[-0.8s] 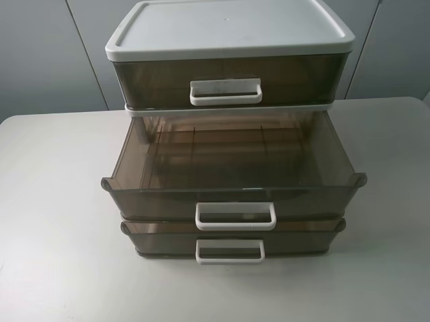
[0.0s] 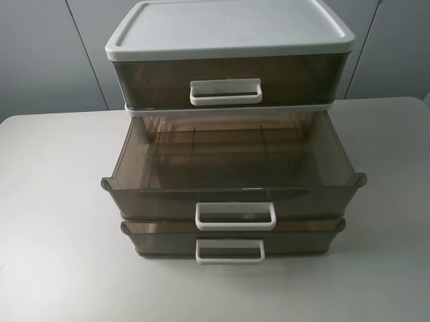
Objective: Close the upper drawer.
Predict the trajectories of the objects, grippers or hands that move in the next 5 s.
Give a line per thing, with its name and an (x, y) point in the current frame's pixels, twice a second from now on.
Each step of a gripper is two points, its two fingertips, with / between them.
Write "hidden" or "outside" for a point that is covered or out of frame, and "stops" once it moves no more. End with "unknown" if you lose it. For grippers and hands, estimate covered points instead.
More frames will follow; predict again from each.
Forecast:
translucent brown drawer with white handle: (232, 166) (232, 166) (232, 166) (232, 166) (232, 166) (232, 166) (232, 165) (232, 158) (232, 152) (232, 151) (231, 143)
black robot gripper: outside outside outside (300, 113)/(316, 129) (256, 204)/(300, 230) (220, 282)/(282, 313) (223, 286)/(259, 306) (229, 254)/(258, 275) (233, 240)/(260, 260) (228, 300)/(273, 314) (234, 258)/(263, 275)

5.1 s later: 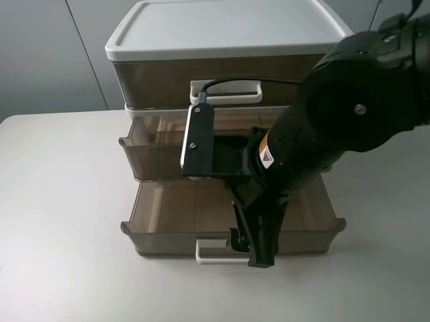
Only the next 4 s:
translucent brown drawer with white handle: (231, 141) (229, 127) stops
black robot gripper: (235, 248)/(261, 266) (236, 209)/(259, 225) (235, 205)/(255, 218) (307, 168)/(322, 181) (379, 132)/(388, 145) outside outside outside outside

